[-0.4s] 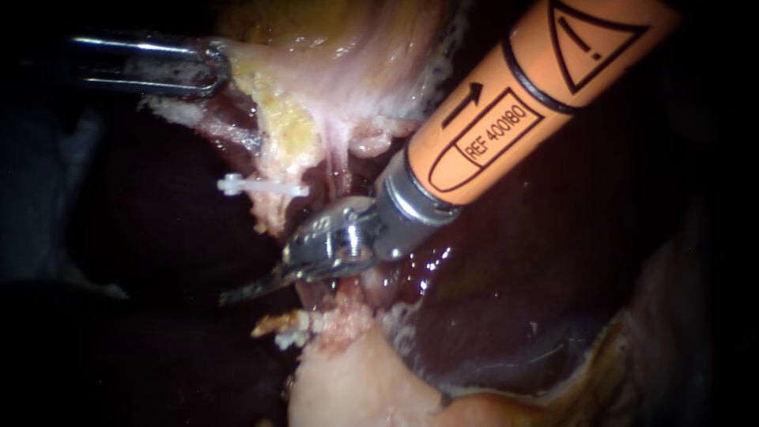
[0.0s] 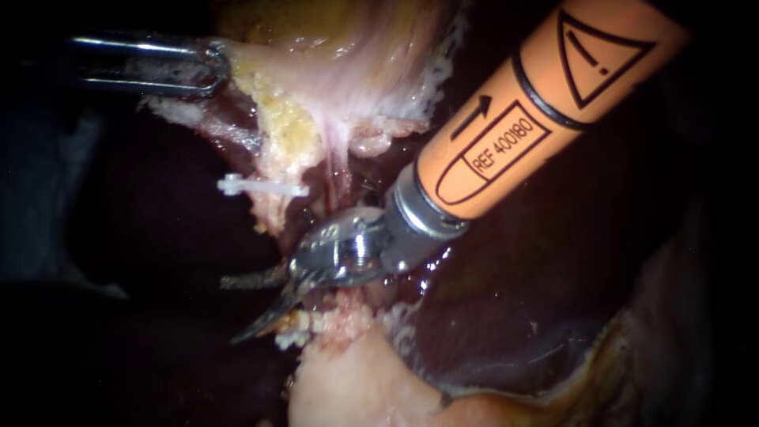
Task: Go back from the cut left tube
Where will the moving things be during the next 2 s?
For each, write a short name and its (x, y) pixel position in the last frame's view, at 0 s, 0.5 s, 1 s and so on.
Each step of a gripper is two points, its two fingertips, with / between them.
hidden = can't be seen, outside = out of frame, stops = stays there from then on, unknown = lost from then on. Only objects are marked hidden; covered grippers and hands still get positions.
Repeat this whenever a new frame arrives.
gallbladder with clipped duct: (323, 78) (323, 78) (323, 78) (333, 81) (339, 83)
left gripper (forceps): (226, 52)/(223, 83) (225, 52)/(222, 83) (223, 51)/(221, 83) (240, 59)/(237, 90) (250, 64)/(247, 94)
right gripper (scissors): (221, 282)/(231, 342) (248, 281)/(255, 344) (395, 228)/(400, 306) (448, 219)/(455, 295) (480, 213)/(489, 288)

